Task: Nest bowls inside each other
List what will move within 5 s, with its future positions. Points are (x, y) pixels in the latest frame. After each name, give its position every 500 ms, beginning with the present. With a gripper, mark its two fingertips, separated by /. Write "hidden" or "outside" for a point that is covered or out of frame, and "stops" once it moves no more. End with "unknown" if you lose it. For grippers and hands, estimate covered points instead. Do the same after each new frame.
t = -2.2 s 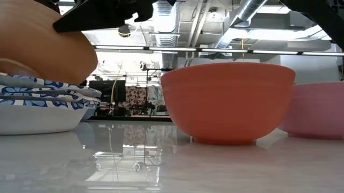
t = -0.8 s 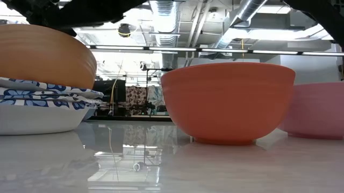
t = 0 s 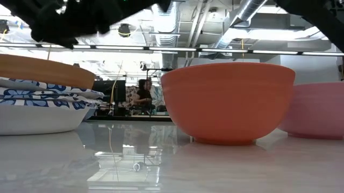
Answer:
blue bowl: (73, 105) (73, 105) (73, 105) (73, 105) hidden hidden hidden (80, 64) (70, 29) (56, 18) (53, 7)
robot's left gripper: (76, 48)/(79, 45) (91, 73)/(93, 76) (87, 90)/(89, 92) (88, 92)/(90, 93) (80, 99)/(83, 100) (68, 109)/(69, 110) (73, 100)/(73, 100) (68, 57)/(68, 57) (23, 34)/(23, 34) (15, 18)/(15, 18) outside
robot's right gripper: (36, 34)/(36, 34) outside (109, 10)/(108, 11) (120, 17)/(119, 18) (123, 14)/(122, 15) (121, 12)/(120, 14) (139, 29)/(138, 30) outside outside outside outside

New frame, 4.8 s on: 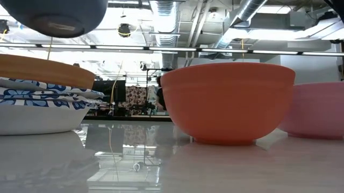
blue bowl: (54, 7) (52, 7) (53, 6) (53, 5) (54, 4) (54, 5) (50, 9) (40, 18) (39, 20) (36, 22) (34, 26)
robot's left gripper: outside outside outside outside outside outside outside (46, 2)/(21, 7) (46, 3)/(20, 7) (39, 5)/(10, 6) (36, 3)/outside
robot's right gripper: outside outside outside outside outside outside outside (63, 1)/(63, 1) (67, 6)/(66, 6) (69, 10)/(69, 10) (71, 12)/(71, 12)

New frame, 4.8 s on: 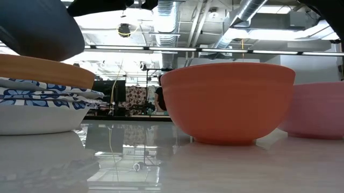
tan-orange bowl: (38, 86) (38, 86) (38, 86) (38, 86) (38, 86) (38, 86) (38, 86) (39, 87) (43, 89) (47, 90) (47, 90)
blue bowl: (33, 24) (34, 28) (36, 33) (38, 35) (39, 40) (38, 50) (38, 57) (39, 61) (42, 64) (47, 68) (47, 68)
robot's left gripper: (33, 4)/outside (38, 1)/outside outside (40, 9)/outside (44, 10)/(1, 13) (59, 8)/(25, 14) outside outside outside stops
robot's right gripper: (71, 12)/(71, 12) (81, 25)/(81, 25) (88, 31)/(88, 31) (91, 31)/(91, 31) (94, 34)/(88, 28) (83, 18)/(76, 15) outside outside/(6, 4) (2, 10)/(9, 13) outside (4, 2)/(12, 7)

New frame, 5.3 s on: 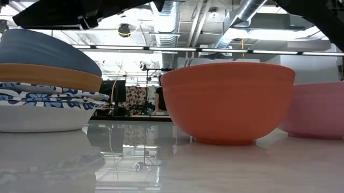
tan-orange bowl: (47, 90) (47, 90) (47, 90) (47, 90) (47, 90) (47, 90) (47, 90) (47, 90) (47, 90) (47, 90) (63, 90)
blue bowl: (47, 68) (47, 74) (47, 81) (47, 81) (47, 81) (47, 81) (47, 81) (47, 81) (47, 81) (47, 81) (63, 81)
stack of blue-patterned white paper bowls: (46, 107) (46, 107) (46, 107) (46, 107) (46, 107) (46, 107) (46, 107) (46, 107) (46, 107) (46, 107) (54, 107)
robot's right gripper: (15, 15)/(21, 18) (17, 24)/(23, 27) (12, 24)/(17, 27) outside outside outside outside outside outside outside outside

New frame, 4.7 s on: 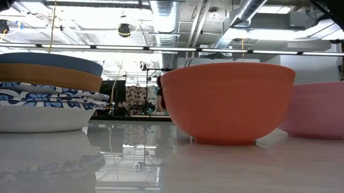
tan-orange bowl: (47, 90) (71, 90) (74, 92) (77, 93) stops
blue bowl: (47, 81) (71, 81) (75, 83) (78, 85) stops
green bowl: hidden (12, 31) (14, 26) (16, 21) (19, 13) (23, 6) (30, 5) (47, 13) (74, 29) (85, 50) (83, 60)
stack of blue-patterned white paper bowls: (46, 107) (58, 107) (62, 108) (66, 108) (68, 109) stops
robot's left gripper: outside outside outside (17, 18)/(17, 18) (36, 8)/(36, 8) (40, 1)/(40, 1) outside outside outside outside outside
robot's right gripper: outside outside outside outside outside outside outside (41, 1)/(40, 0) (78, 37)/(77, 36) (88, 48)/(88, 48) (87, 57)/(87, 57)

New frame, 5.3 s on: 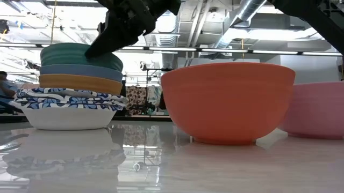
green bowl: (81, 66) (81, 66) (81, 66) (81, 74) (81, 77) stops
robot's left gripper: outside outside outside outside outside outside outside (102, 5)/(102, 5) (95, 35)/(95, 35) (93, 43)/(93, 43) (91, 69)/(91, 69)
robot's right gripper: (86, 54)/(84, 55) (86, 26)/(83, 29) (85, 37)/(85, 37) (90, 57)/(90, 57) (119, 16)/(119, 16) outside (210, 7)/(210, 7) (262, 62)/(263, 62) (263, 96)/(270, 94) (257, 96)/(262, 94) (262, 96)/(266, 94)

